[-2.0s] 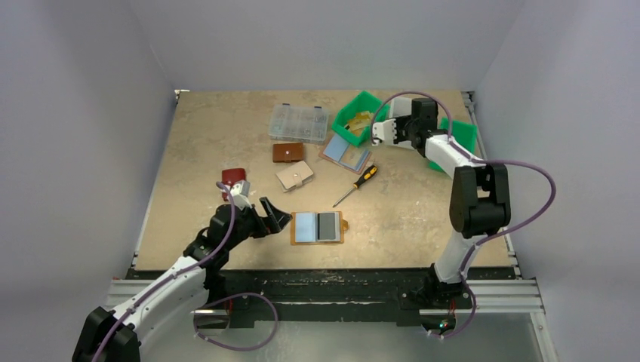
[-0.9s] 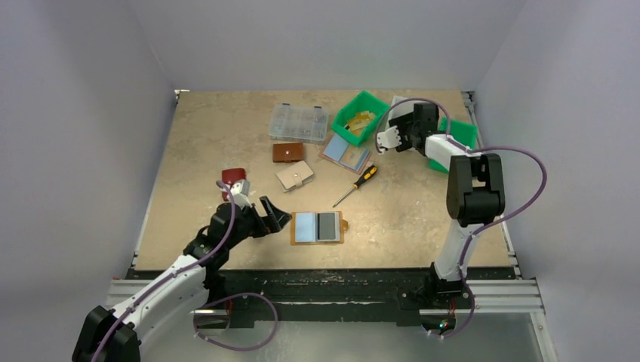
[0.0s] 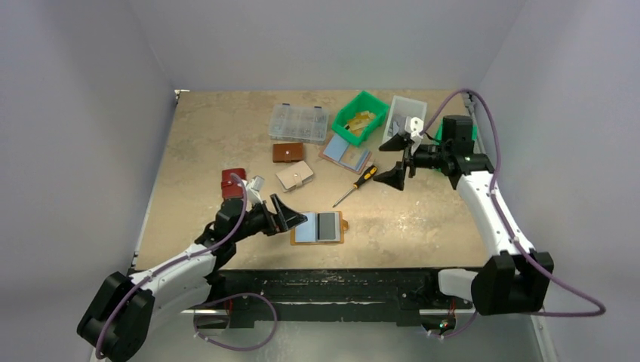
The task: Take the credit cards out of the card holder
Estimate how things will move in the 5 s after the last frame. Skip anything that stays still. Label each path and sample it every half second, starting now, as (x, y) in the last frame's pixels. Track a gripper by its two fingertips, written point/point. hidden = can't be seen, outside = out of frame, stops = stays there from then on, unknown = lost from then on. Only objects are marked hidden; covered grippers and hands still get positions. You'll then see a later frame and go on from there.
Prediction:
robot's left gripper: (293, 222)/(306, 218) (308, 228)/(320, 227) (309, 227)/(319, 226) (313, 222)/(320, 222) (314, 225)/(321, 224) (314, 226)/(321, 225) (311, 227)/(321, 225) (308, 227)/(319, 225) (311, 229)/(319, 227) stops
robot's right gripper: (374, 177)/(380, 149) (354, 208)/(355, 188) (334, 224)/(334, 221) (334, 225)/(334, 223) (333, 226)/(334, 224) (333, 224)/(333, 223) (332, 224)/(333, 223) (331, 223)/(331, 223) stops

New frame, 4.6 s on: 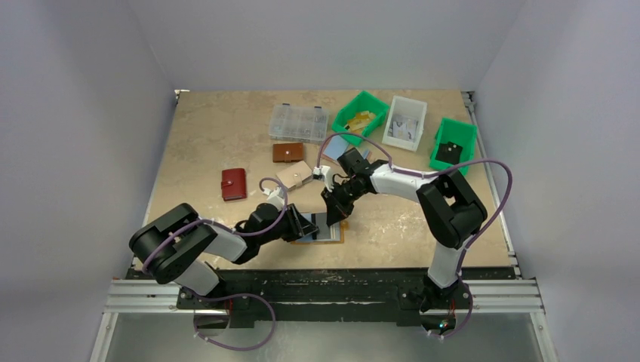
black credit card: (321, 226) (314, 226) (310, 226) (306, 225) (303, 225) (309, 220) (316, 213) (319, 213) (322, 213) (327, 206) (333, 197)
robot's left gripper: (314, 229)/(318, 228) (312, 228)/(312, 228) (304, 227)/(304, 227) (297, 228)/(297, 228) (296, 227)/(296, 227) (302, 221)/(302, 221) (309, 217)/(309, 217) (314, 214)/(314, 214) (312, 213)/(314, 214) (292, 212)/(305, 207) (302, 221)/(306, 207)
robot's right gripper: (327, 225)/(327, 224) (326, 226)/(327, 224) (323, 227)/(326, 220) (324, 227)/(328, 217) (331, 223)/(333, 211) (337, 222)/(336, 209) (332, 222)/(331, 210) (328, 218)/(327, 214) (328, 217)/(328, 217) (335, 211)/(335, 211) (341, 196)/(341, 196)

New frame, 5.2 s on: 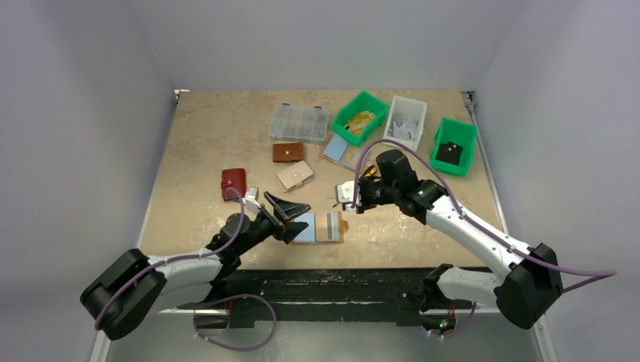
black credit card: (337, 204) (332, 203) (327, 202) (328, 204) (328, 207) (326, 212) (327, 219) (332, 225) (334, 229) (336, 229) (358, 209)
robot's left gripper: (307, 224)/(309, 207) (320, 220)/(320, 219) (323, 227)/(322, 215) (322, 222)/(319, 204) (328, 205)/(326, 198) (328, 203)/(328, 203) (323, 212)/(323, 212) (333, 223)/(333, 223) (335, 226)/(335, 226) (332, 220)/(336, 225) (300, 206)/(320, 217)
robot's right gripper: (342, 197)/(342, 197) (335, 199)/(335, 199) (335, 200)/(335, 200) (337, 201)/(337, 201) (335, 205)/(335, 205) (341, 219)/(335, 193) (354, 229)/(345, 198) (346, 232)/(339, 204) (342, 234)/(338, 223) (339, 226)/(339, 226) (357, 208)/(357, 208)

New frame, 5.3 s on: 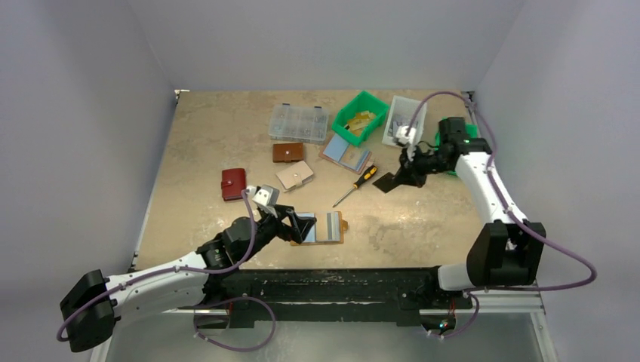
black credit card: (386, 182) (446, 154) (453, 151) stops
robot's left gripper: (295, 208)/(315, 218) (293, 210)/(314, 220) (294, 210)/(315, 220) (293, 211)/(314, 220) (293, 211)/(314, 220) (293, 211)/(314, 220) (298, 220)/(319, 226) (308, 225)/(325, 228) (309, 222)/(318, 222) (310, 228)/(317, 228) (313, 229)/(320, 229)
robot's right gripper: (393, 181)/(393, 181) (454, 156)/(454, 156) (464, 146)/(464, 146) (456, 139)/(456, 139) (453, 142)/(454, 141) (463, 130)/(473, 125) (417, 147)/(427, 138) (350, 195)/(351, 191) (336, 220)/(337, 217) (333, 228)/(334, 226) (328, 228)/(329, 226)

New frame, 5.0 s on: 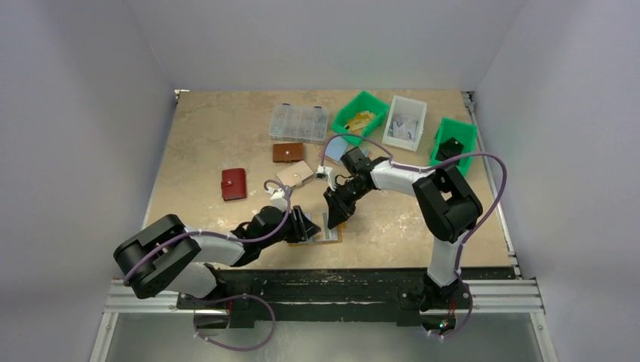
robot's right gripper: (328, 228)/(329, 226) (326, 227)/(327, 224) (327, 223)/(329, 219) (328, 222)/(330, 218) (327, 221)/(330, 217) (326, 220)/(330, 217) (325, 218)/(330, 214) (325, 216)/(331, 211) (326, 214)/(332, 210) (326, 218)/(332, 214) (327, 220)/(329, 218)

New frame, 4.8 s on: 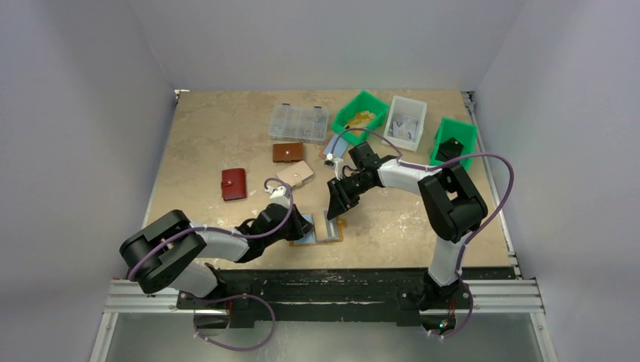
gold credit card: (323, 227) (321, 224) (320, 224) (318, 223) (318, 223) (317, 222) (316, 222) (315, 222) (316, 222) (314, 224) (300, 224)
robot's left gripper: (313, 226)/(313, 226) (313, 226)/(313, 225) (310, 227)/(321, 226) (312, 229)/(325, 229) (312, 230)/(324, 230) (313, 230)/(323, 230) (312, 231)/(323, 230) (312, 231)/(321, 230) (310, 231)/(317, 231) (303, 229)/(309, 228) (298, 230)/(303, 229)

